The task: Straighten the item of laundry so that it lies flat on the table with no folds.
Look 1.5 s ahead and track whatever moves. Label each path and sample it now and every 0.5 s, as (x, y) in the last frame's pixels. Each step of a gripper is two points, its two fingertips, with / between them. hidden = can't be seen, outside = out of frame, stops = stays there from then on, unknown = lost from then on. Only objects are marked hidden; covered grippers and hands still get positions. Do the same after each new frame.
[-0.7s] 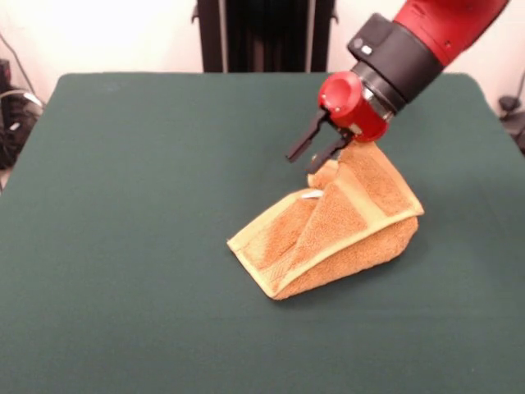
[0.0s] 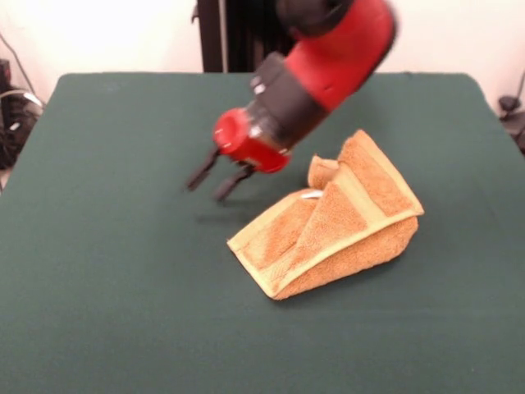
red and black robot gripper: (190, 187)/(218, 199) (128, 204)/(157, 213) (47, 225)/(79, 235) (9, 245)/(17, 253)

